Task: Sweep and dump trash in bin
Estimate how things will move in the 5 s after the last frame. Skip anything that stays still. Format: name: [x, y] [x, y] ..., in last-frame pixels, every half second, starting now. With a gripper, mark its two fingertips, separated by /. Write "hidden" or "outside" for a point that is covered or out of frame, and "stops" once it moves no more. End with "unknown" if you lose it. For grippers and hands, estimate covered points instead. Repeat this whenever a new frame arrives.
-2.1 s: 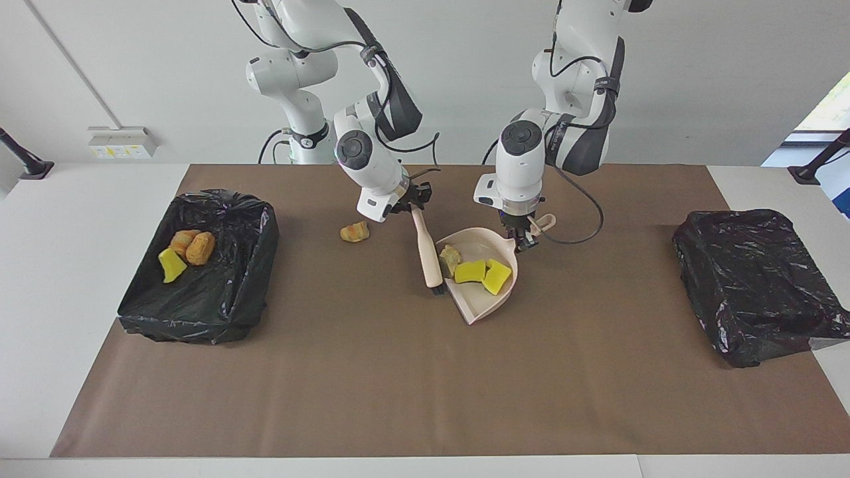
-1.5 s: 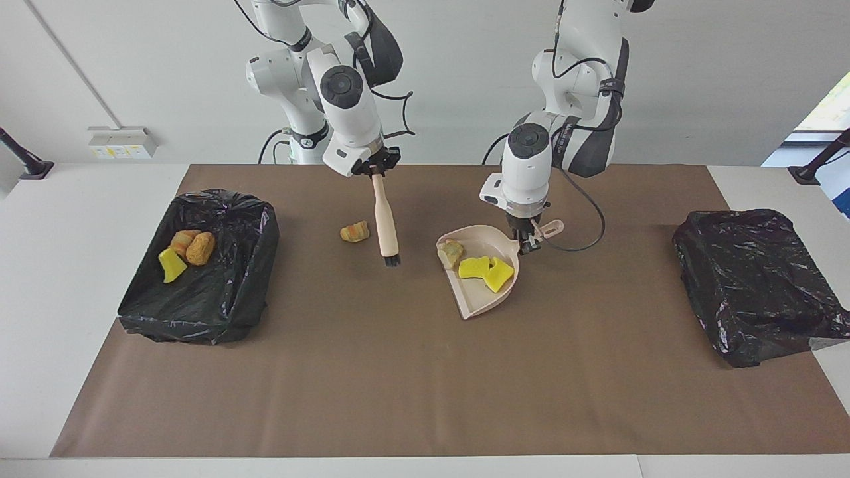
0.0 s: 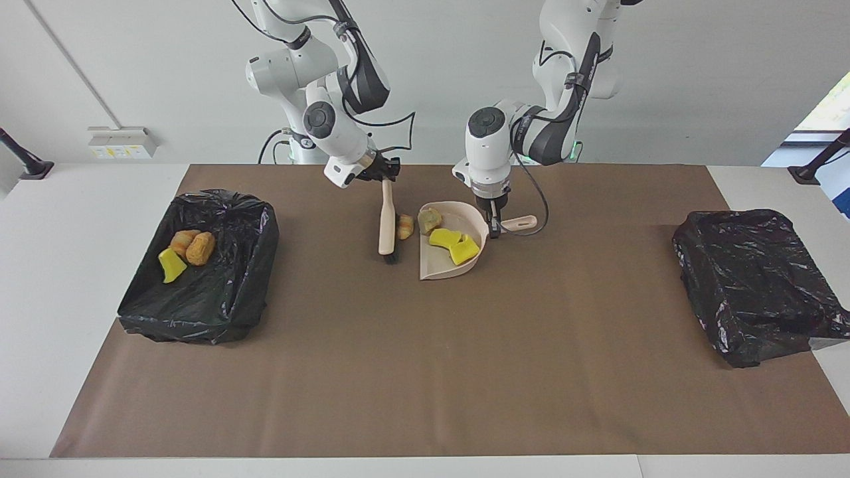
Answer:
wooden-handled brush: [386, 219] [417, 215] [411, 205] [387, 200] [418, 206] [440, 198] [413, 190] [409, 195] [432, 198] [440, 200] [441, 202]
pink dustpan: [457, 238] [459, 238] [464, 237] [466, 235] [467, 227] [471, 227] [479, 232] [489, 236] [527, 236] [617, 230] [721, 223]
golden-brown pastry: [404, 227] [414, 218] [405, 225] [411, 227] [436, 234] [453, 235] [460, 239] [469, 244] [507, 244] [598, 238] [705, 231]
pale bread chunk: [430, 218] [440, 217] [444, 217] [448, 214] [450, 207] [458, 208] [462, 214] [470, 219] [507, 217] [593, 209] [691, 203]
yellow sponge piece: [445, 238] [448, 238] [452, 239] [455, 235] [460, 226] [469, 218] [483, 227] [491, 231] [530, 231] [621, 223] [725, 214]
yellow sponge piece: [464, 250] [467, 250] [471, 251] [473, 247] [477, 236] [487, 226] [490, 242] [499, 247] [540, 246] [635, 240] [746, 234]
robot's left gripper: [493, 228]/[494, 237] [494, 228]/[495, 237] [500, 230]/[501, 239] [502, 224]/[504, 234] [503, 214]/[505, 223] [505, 215]/[507, 224] [513, 220]/[516, 229] [524, 224]/[527, 233] [565, 223]/[568, 233] [652, 216]/[657, 227] [763, 200]/[773, 210]
robot's right gripper: [387, 181]/[395, 179] [421, 174]/[429, 172] [406, 165]/[415, 163] [380, 163]/[389, 163] [420, 166]/[429, 166] [437, 158]/[446, 156] [406, 151]/[416, 150] [409, 156]/[418, 157] [428, 162]/[437, 161] [434, 169]/[443, 169] [433, 171]/[443, 171]

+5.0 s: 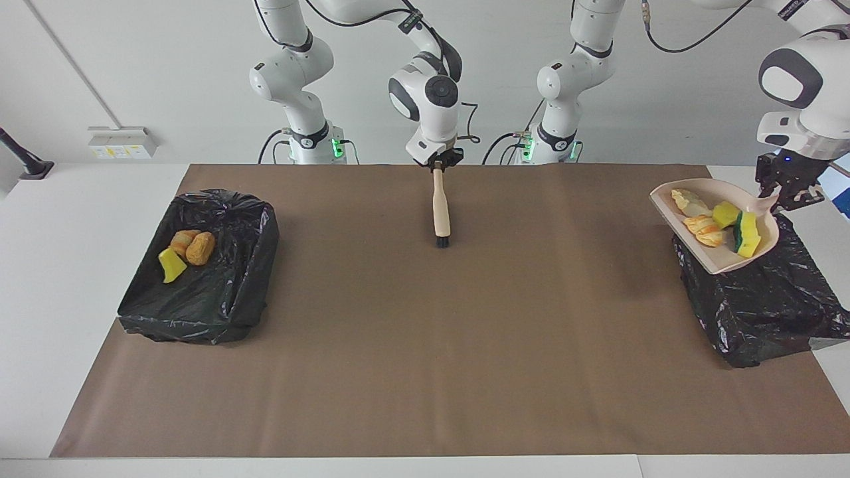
pink dustpan: [721, 223] [776, 231] [810, 231] [816, 237] [816, 247] [817, 248] [815, 244] [764, 246] [644, 272] [567, 286] [511, 287]
golden-brown pastry: [705, 231] [753, 238] [782, 240] [787, 246] [761, 270] [747, 279] stops
pale bread chunk: [691, 203] [741, 208] [770, 210] [777, 217] [777, 230] [746, 243] [755, 243] stops
yellow sponge piece: [725, 214] [781, 222] [818, 223] [824, 229] [815, 243] [772, 268] [767, 265] [777, 271] stops
yellow sponge piece: [746, 234] [800, 242] [825, 250] [810, 262] [790, 277] [773, 310] [781, 316] stops
robot's left gripper: [763, 200]/[773, 210] [831, 208]/[841, 219] outside outside outside outside outside [830, 206]/[842, 218] [680, 231]/[692, 240] [586, 246]/[598, 252] [520, 244]/[533, 248]
robot's right gripper: [433, 171]/[443, 171] [421, 179]/[453, 179] [362, 202]/[398, 207] [285, 210]/[325, 215] [211, 177]/[255, 181] [182, 136]/[230, 138] [184, 138]/[231, 140] [184, 138]/[232, 139] [173, 140]/[219, 141] [168, 140]/[214, 141] [174, 141]/[221, 141]

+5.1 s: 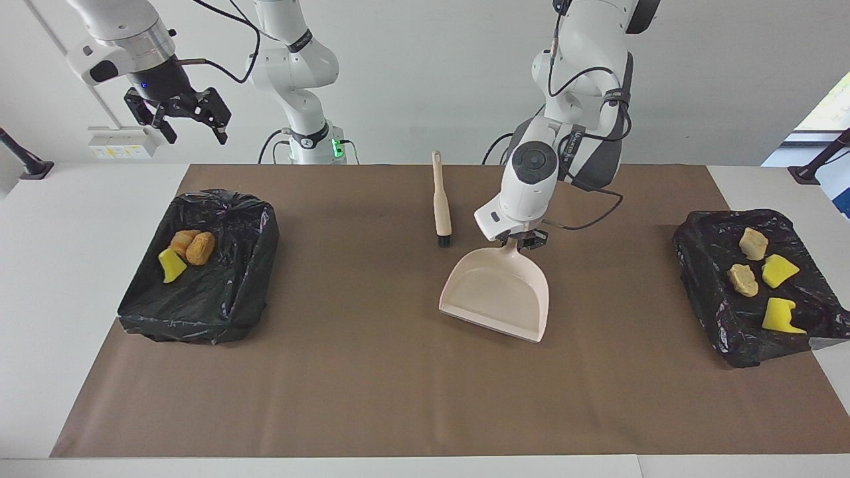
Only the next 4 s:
pink dustpan: [497, 287] [472, 317] [472, 329] stops
robot's left gripper: [506, 245]/[518, 249] [467, 275]/[480, 276] [469, 288]/[482, 289] [466, 286]/[498, 289] [526, 251]/[566, 252] [584, 173]/[630, 176] [607, 143]/[655, 146] [633, 143]/[681, 144] [634, 142]/[683, 146]

